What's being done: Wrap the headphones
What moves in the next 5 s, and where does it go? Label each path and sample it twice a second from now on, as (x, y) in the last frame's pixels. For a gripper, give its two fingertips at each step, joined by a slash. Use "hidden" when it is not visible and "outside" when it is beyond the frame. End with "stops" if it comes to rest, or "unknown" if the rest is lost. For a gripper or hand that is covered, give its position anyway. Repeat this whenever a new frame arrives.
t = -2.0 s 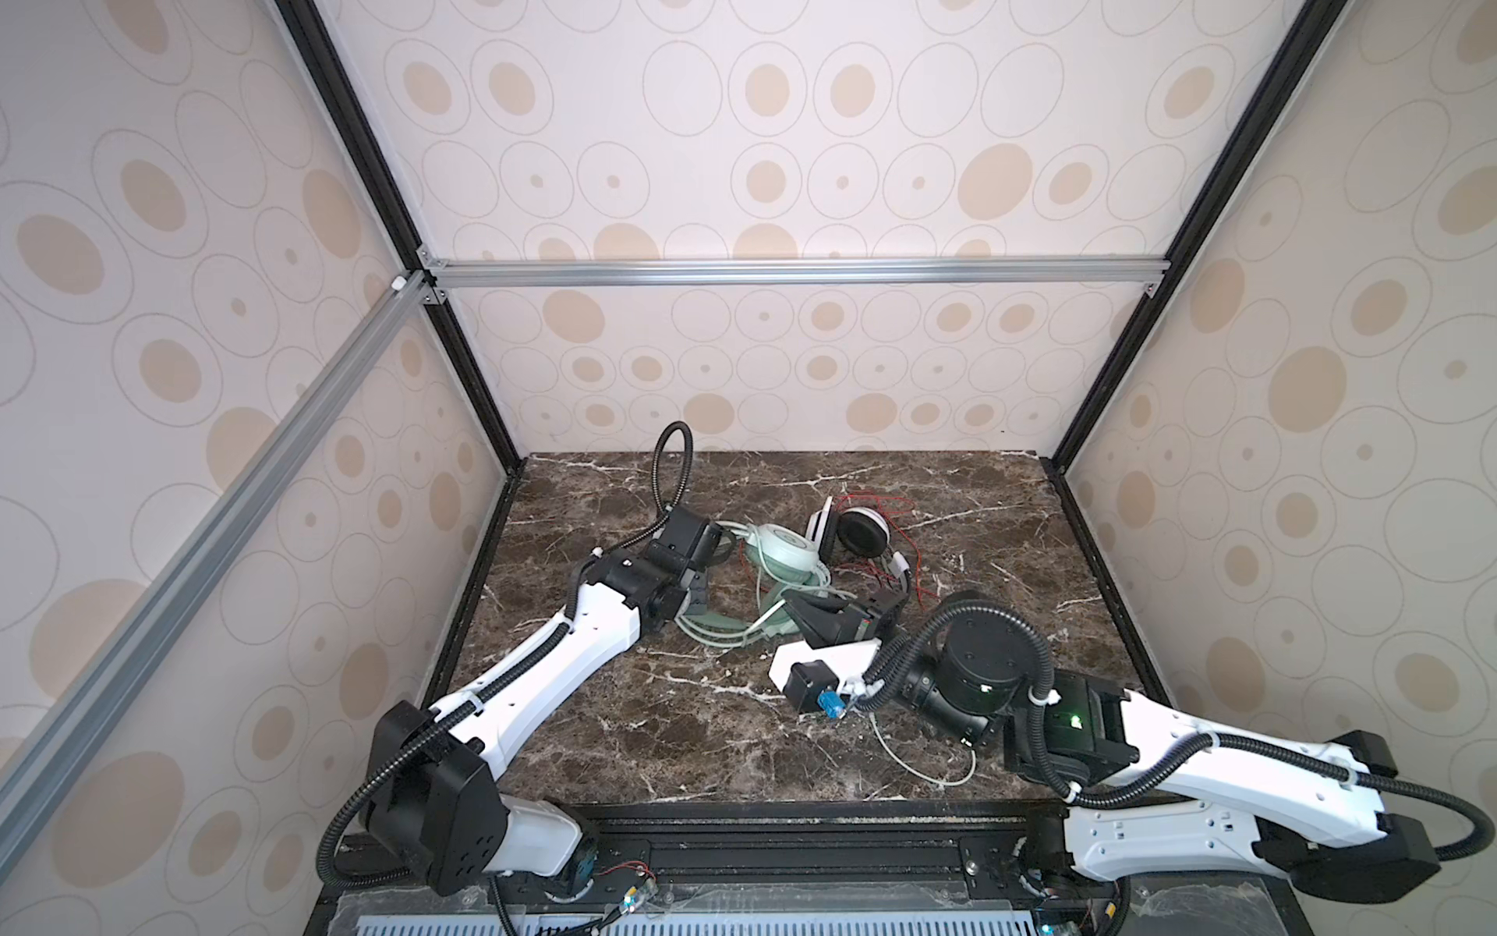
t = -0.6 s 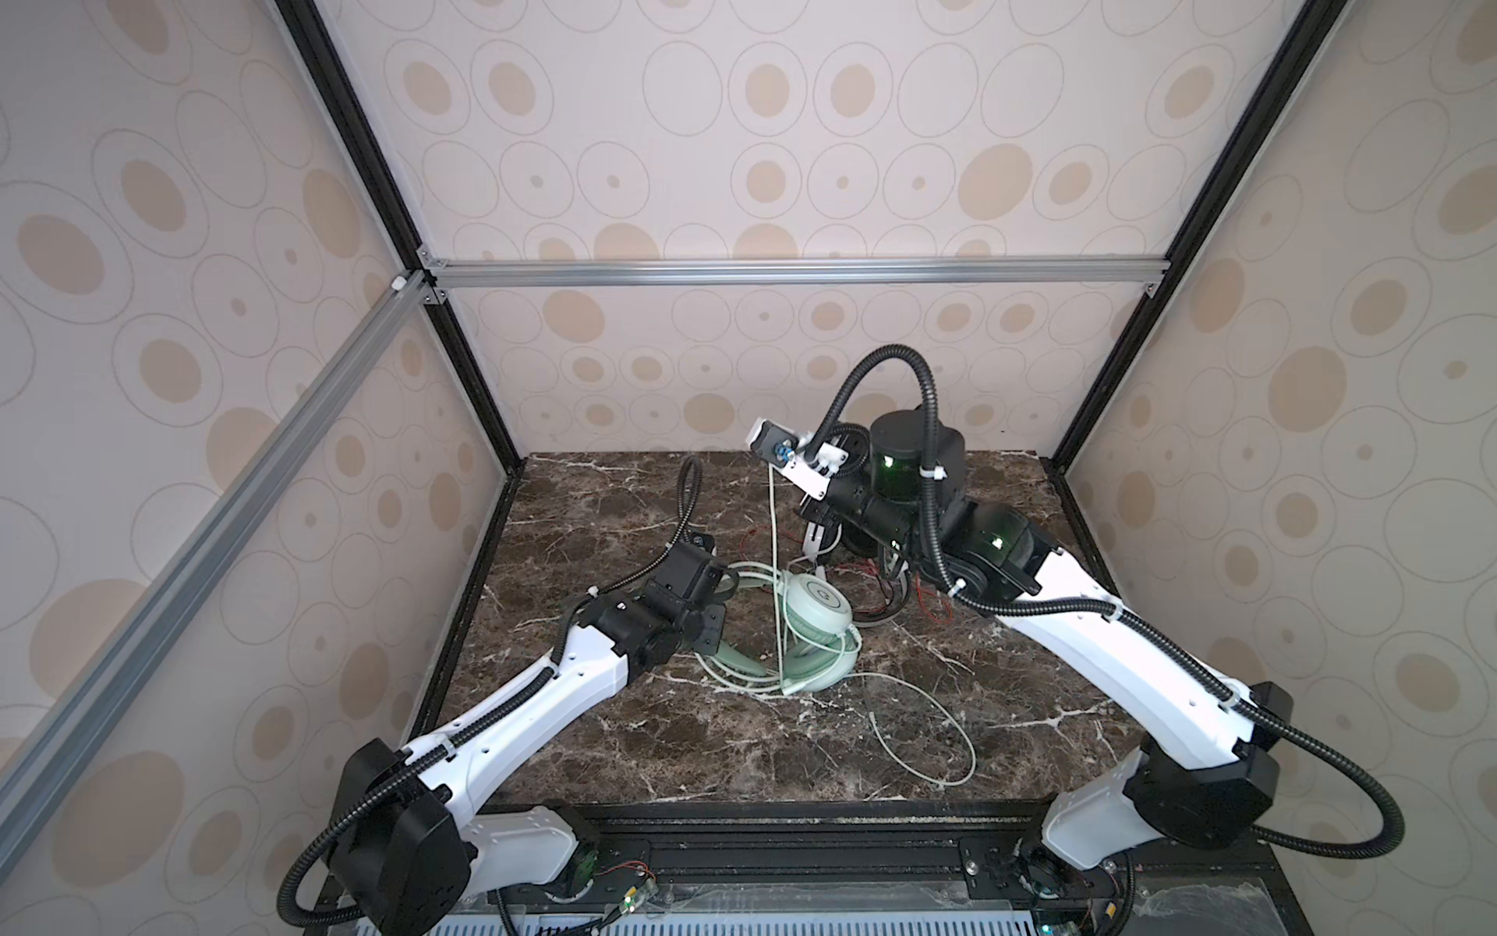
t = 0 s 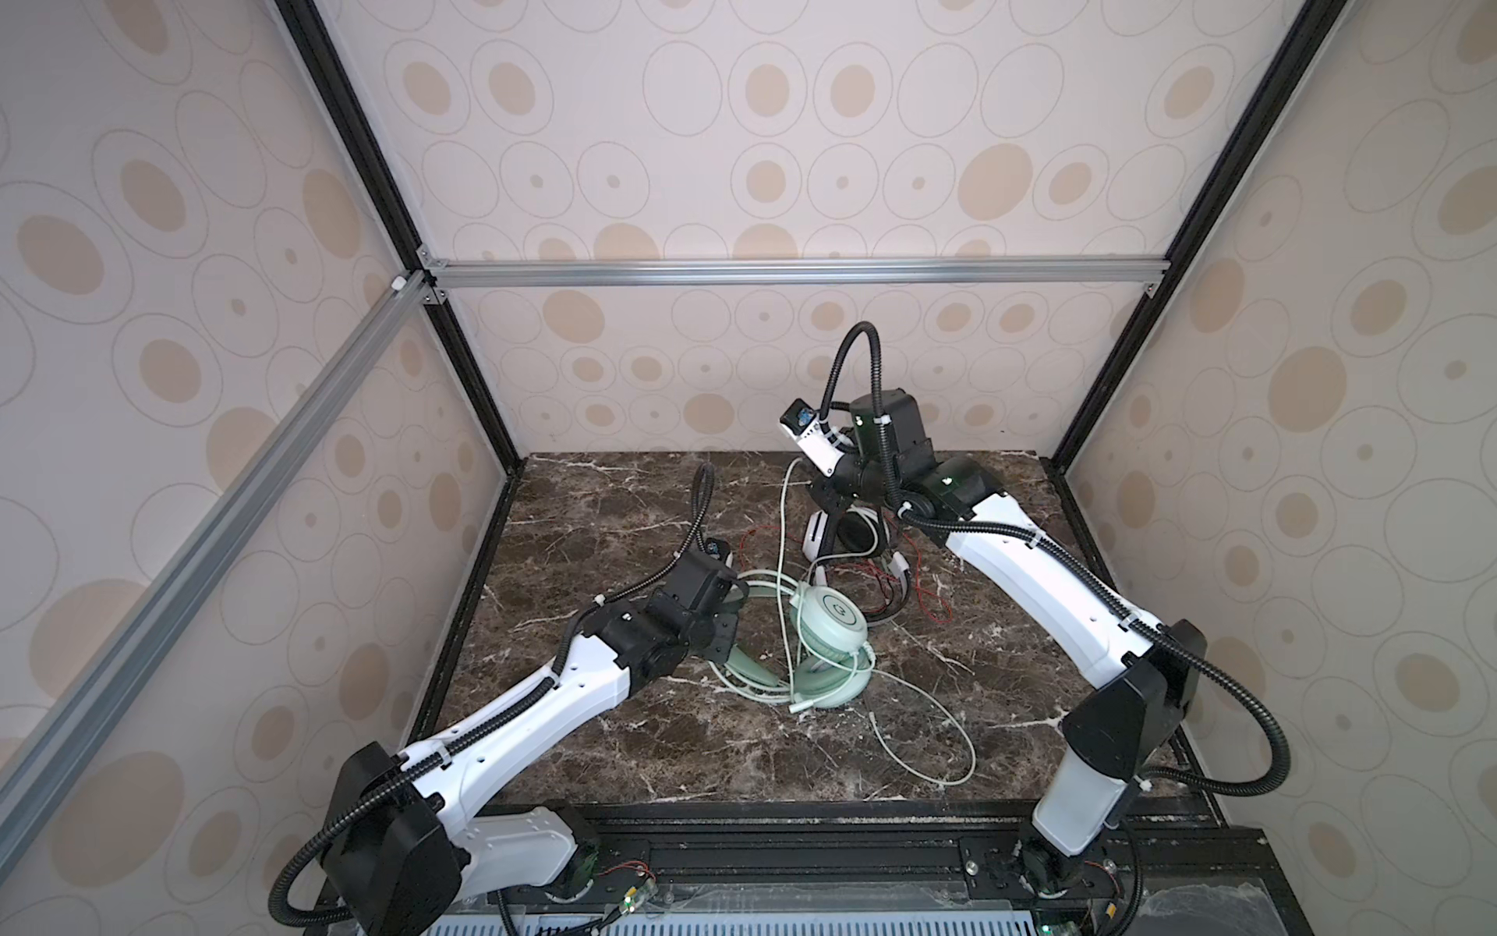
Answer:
mint green headphones with cable: (798, 641) (800, 634) (793, 622) (777, 589) (762, 554) (741, 533) (740, 532) (741, 534) (740, 539) (741, 548) (745, 552)
robot's left gripper: (719, 621)/(721, 621) (716, 615)/(718, 615) (707, 605)/(709, 606) (692, 587)/(694, 586) (679, 573)/(681, 572) (667, 577)/(668, 576) stops
robot's right gripper: (802, 462)/(802, 462) (830, 525)/(839, 520) (848, 547)/(874, 532) (845, 596)/(865, 588) (803, 642)/(815, 629) (790, 617)/(802, 605) (764, 589)/(776, 578) (766, 593)/(778, 578) (770, 587)/(770, 587) (790, 597)/(790, 597) (771, 611)/(771, 611)

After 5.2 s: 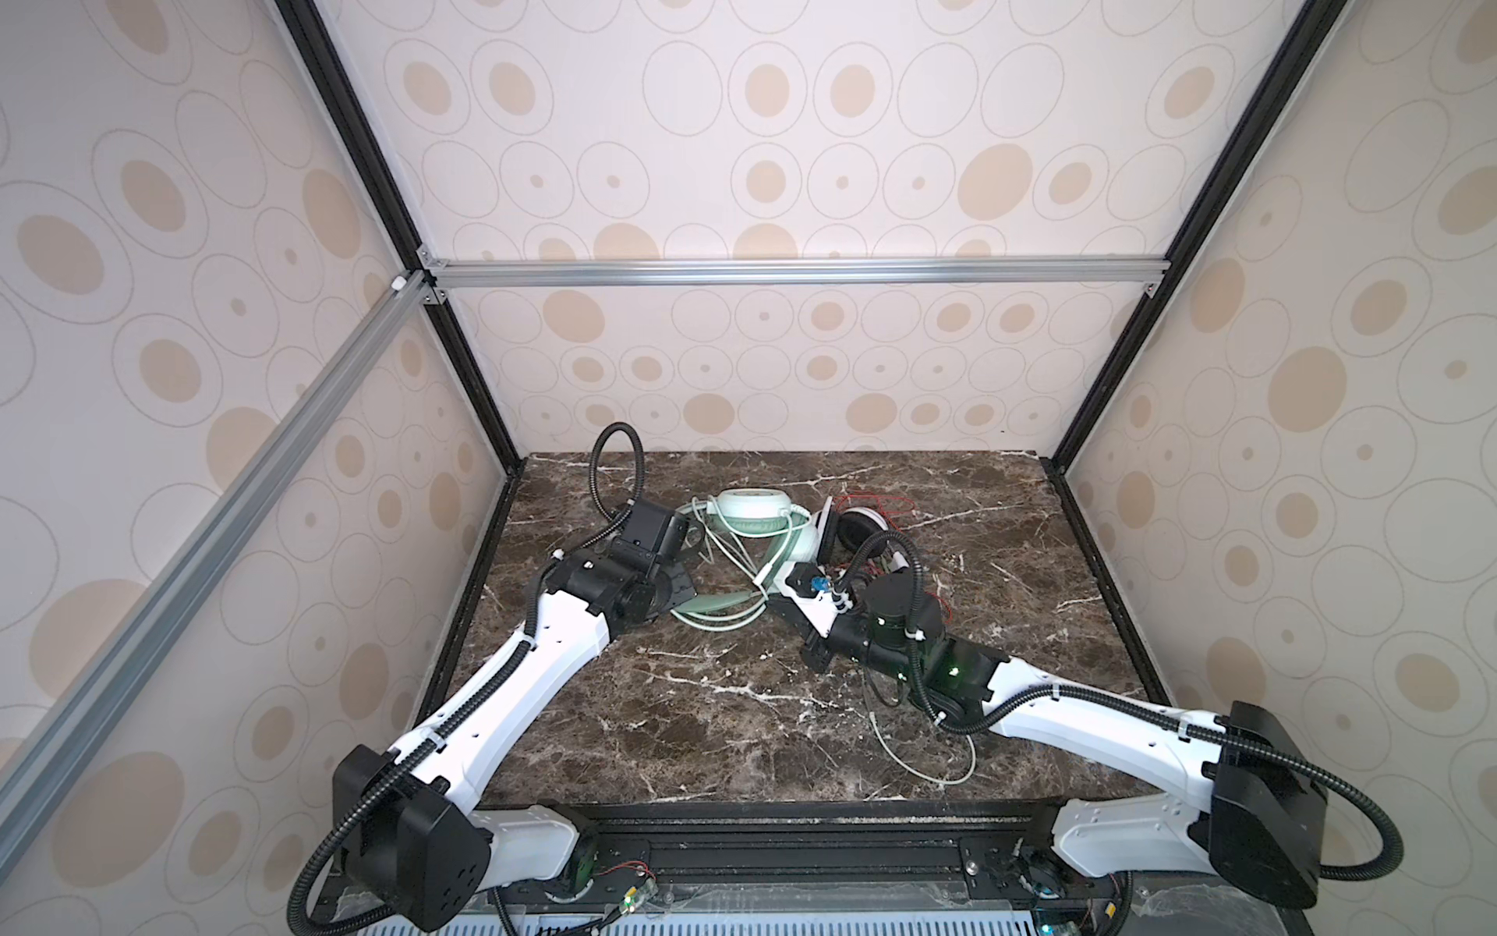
mint green headphones with cable: (746, 555) (743, 524) (752, 466) (765, 438) (756, 429) (729, 406) (721, 403) (722, 404) (714, 404) (684, 406) (677, 431)
robot's left gripper: (666, 587)/(668, 586) (665, 581)/(666, 580) (674, 503)/(676, 502) (685, 481)/(687, 480) (682, 472)/(683, 471) (648, 449)/(650, 448) (649, 454)/(651, 453) (654, 455)/(655, 454) (654, 457)/(656, 456) (623, 457)/(624, 456) (613, 477)/(614, 476)
robot's right gripper: (767, 602)/(767, 602) (810, 614)/(830, 581) (851, 602)/(872, 586) (764, 541)/(778, 530) (734, 541)/(745, 533) (735, 573)/(738, 571) (747, 589)/(749, 588) (719, 553)/(734, 547) (743, 611)/(743, 611) (813, 635)/(814, 635) (853, 643)/(853, 643)

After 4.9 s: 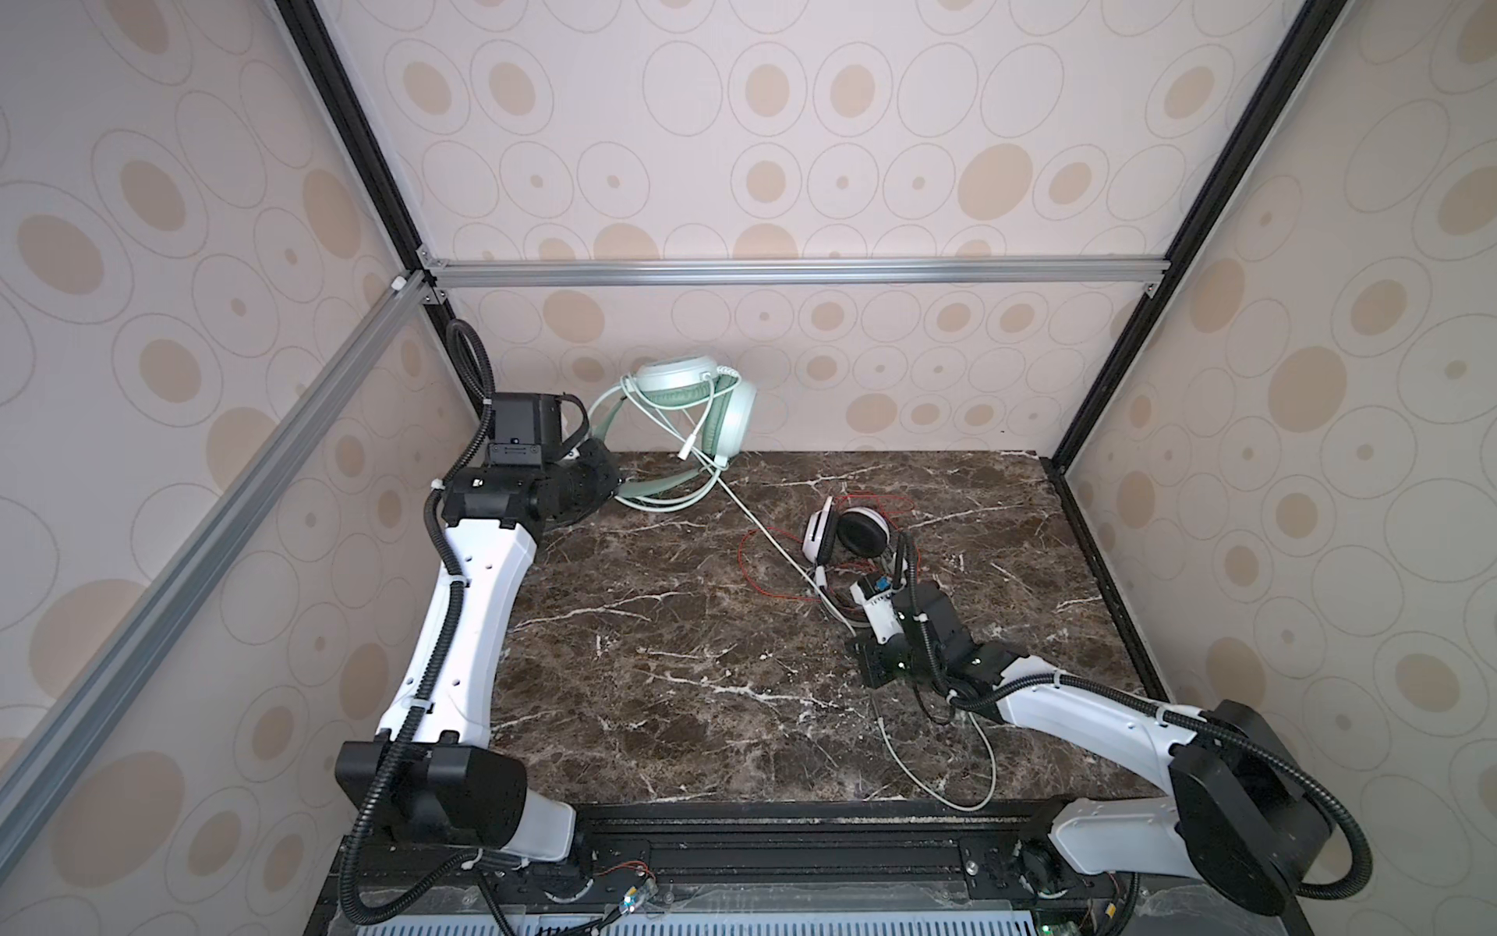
mint green headphones with cable: (678, 428) (662, 468) (689, 507) (732, 545) (767, 584) (784, 601) (792, 599) (771, 553) (758, 519) stops
robot's left gripper: (615, 475)/(616, 474) (591, 506)/(593, 505) (605, 525)/(607, 524) (648, 545)/(650, 545) (681, 585)/(683, 585) (706, 600)/(707, 600) (706, 589)/(708, 589) (691, 561)/(693, 560) (676, 534)/(678, 534) stops
robot's right gripper: (850, 645)/(850, 645) (850, 634)/(850, 633) (816, 605)/(817, 604) (773, 581)/(773, 581) (792, 518)/(792, 518) (805, 506)/(805, 506) (811, 507)/(815, 502) (823, 574)/(847, 554) (821, 622)/(853, 598) (789, 613)/(804, 604) (769, 606)/(778, 599)

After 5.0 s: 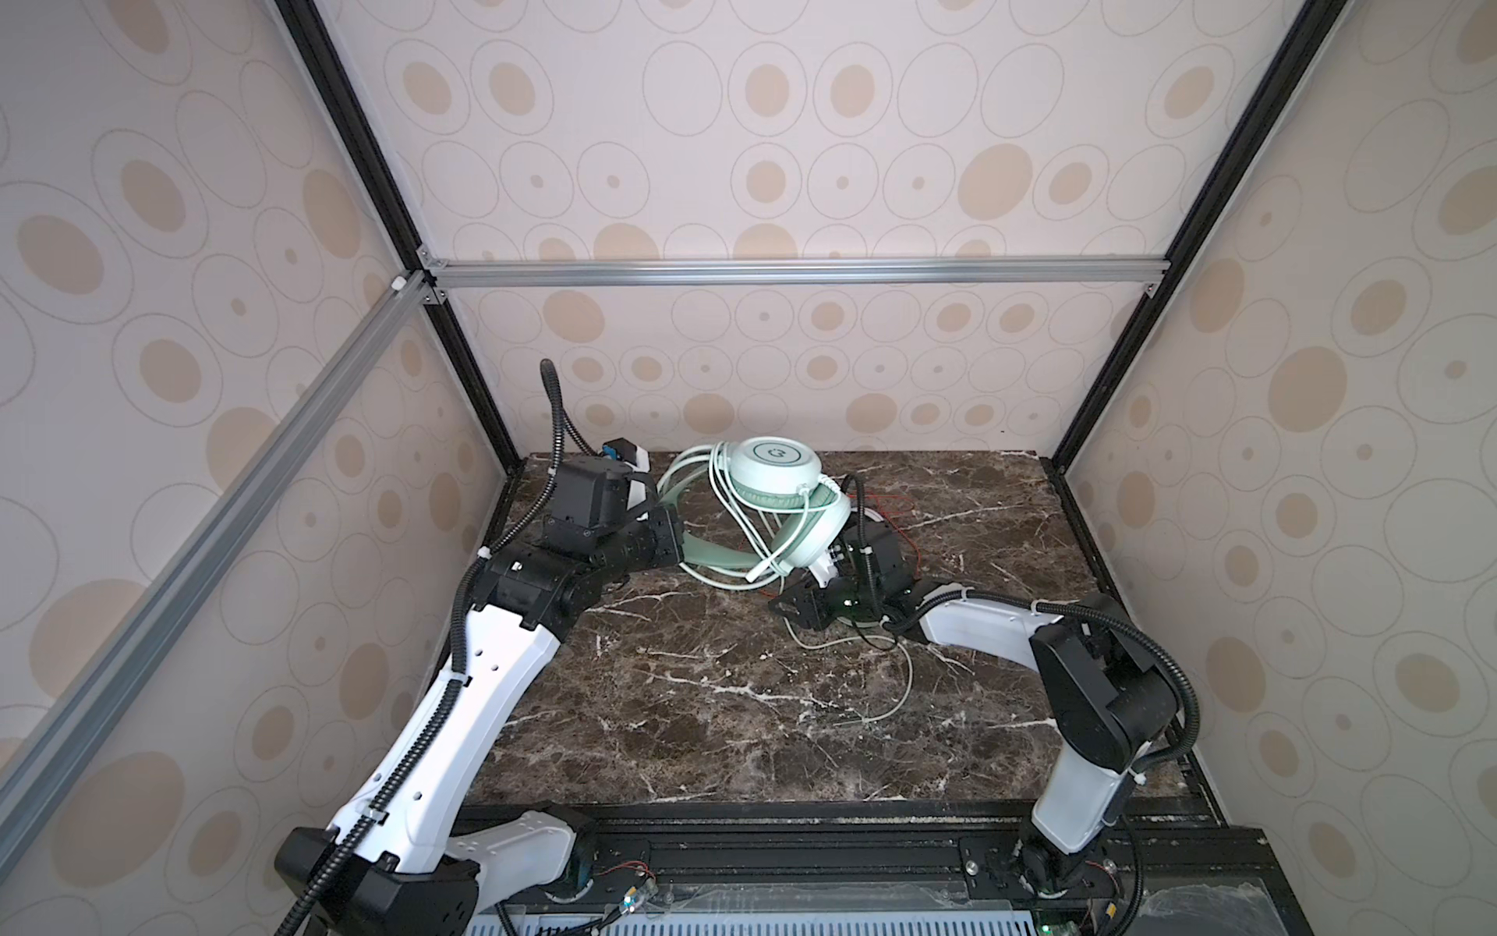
mint green headphones with cable: (763, 510) (764, 510) (741, 508) (736, 526) (731, 545) (726, 561) (719, 577) (729, 599) (773, 633) (800, 648) (806, 621)
robot's left gripper: (682, 526)/(683, 526) (682, 522)/(683, 522) (647, 521)/(648, 521) (623, 556)/(625, 555) (638, 577)/(639, 576) (640, 573)/(642, 572) (636, 576)/(638, 575) (639, 597)/(640, 597) (691, 628)/(692, 628) (716, 641)/(717, 641) (723, 623)/(725, 623)
robot's right gripper: (769, 606)/(778, 599) (775, 614)/(775, 614) (797, 674)/(797, 674) (796, 686)/(796, 686) (754, 596)/(755, 595) (711, 559)/(712, 557) (764, 513)/(766, 509) (804, 497)/(804, 496) (813, 478)/(814, 478) (772, 495)/(772, 494) (803, 491)/(804, 491)

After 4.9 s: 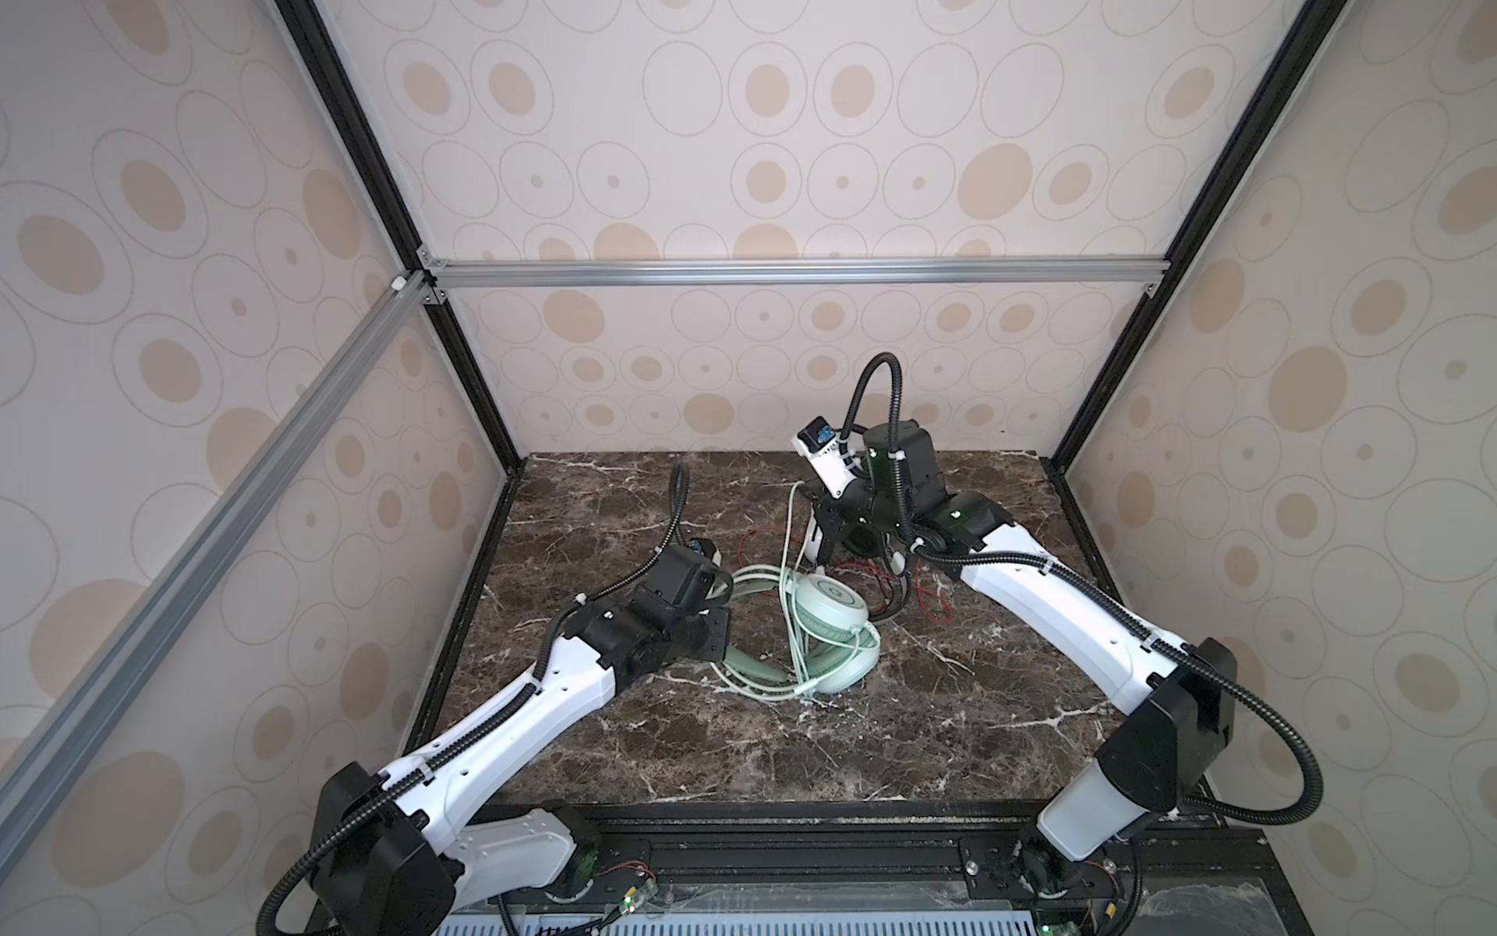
mint green headphones with cable: (805, 634) (816, 539) (821, 523) (821, 522) (821, 520) (795, 501) (747, 490) (740, 544) (760, 597) (773, 640) (790, 672)
robot's left gripper: (720, 627)/(722, 628) (720, 532)/(722, 532) (722, 522)/(723, 522) (720, 519)/(722, 519) (720, 518)/(722, 518) (709, 510)/(711, 510) (649, 497)/(650, 496) (644, 559)/(646, 558) (674, 601)/(675, 601) (701, 633)/(703, 633) (713, 654)/(715, 654)
robot's right gripper: (803, 486)/(803, 485) (782, 559)/(792, 547) (810, 627)/(826, 605) (783, 650)/(804, 627) (773, 620)/(787, 609) (776, 620)/(777, 619) (800, 657)/(800, 657) (816, 661)/(817, 660) (798, 614)/(798, 614) (792, 602)/(792, 601) (800, 617)/(799, 616)

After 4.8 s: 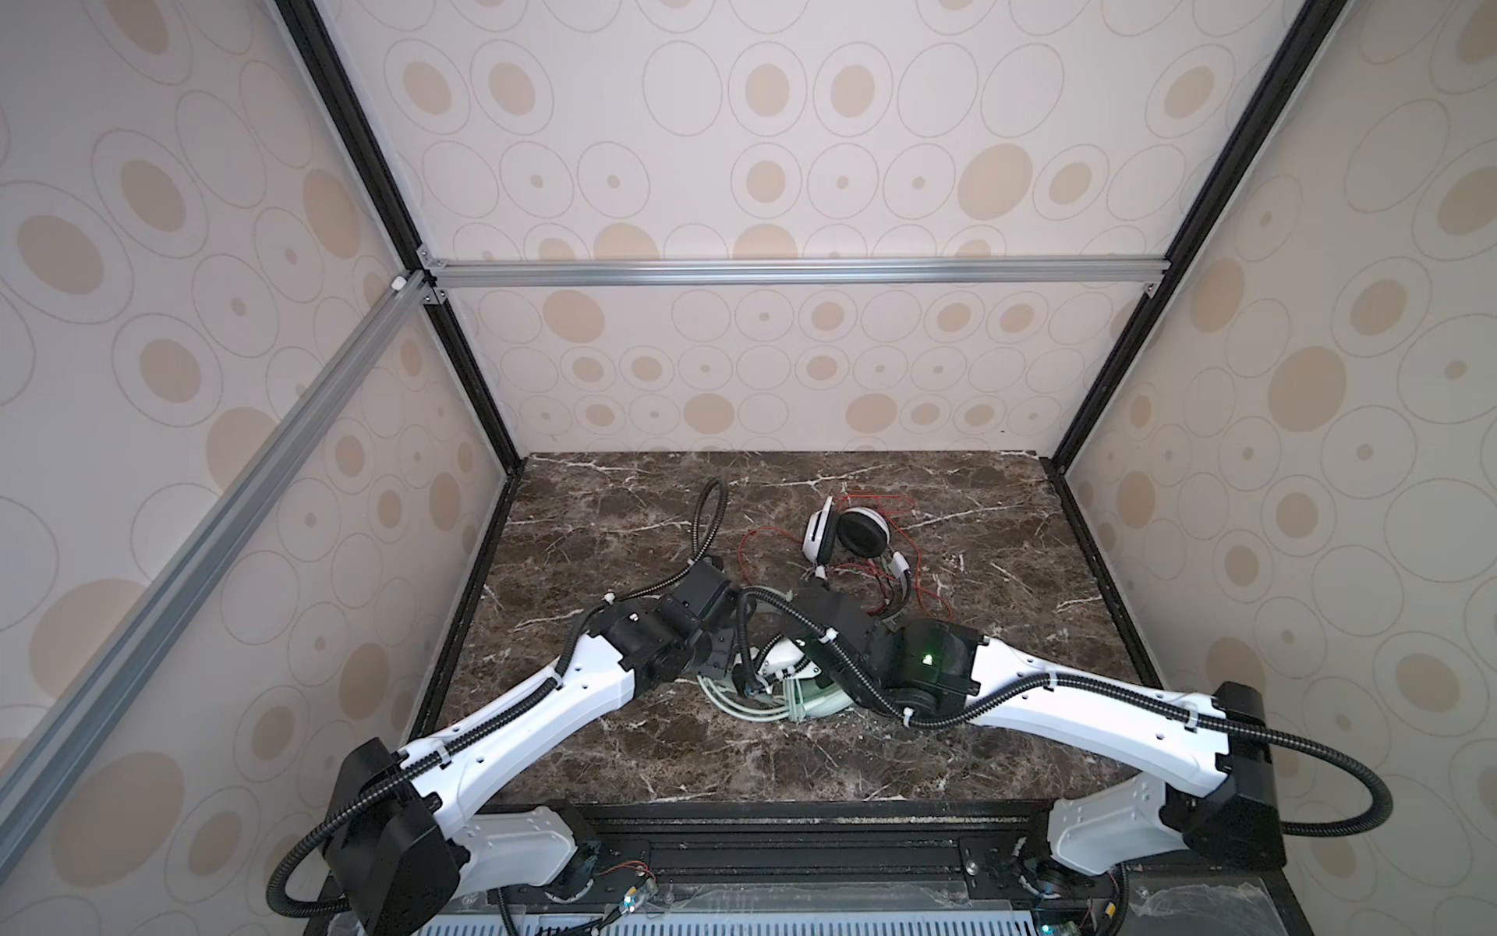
mint green headphones with cable: (781, 662) (802, 686) (812, 705) (816, 712) (824, 727) (814, 720) (805, 646) (774, 584) (717, 538) (678, 515) (655, 514)
robot's left gripper: (709, 644)/(711, 644) (723, 665)/(724, 666) (729, 676)/(731, 676) (734, 680)/(735, 680) (748, 685)/(749, 686) (741, 691)/(742, 692) (750, 658)/(751, 658) (699, 567)/(701, 566) (649, 546)/(650, 546) (628, 552)/(630, 551) (604, 556)/(604, 555)
robot's right gripper: (797, 609)/(797, 609) (811, 616)/(809, 612) (822, 609)/(820, 605) (820, 620)/(820, 616) (822, 631)/(822, 622) (834, 649)/(841, 631) (891, 624)/(942, 599) (889, 633)/(941, 616) stops

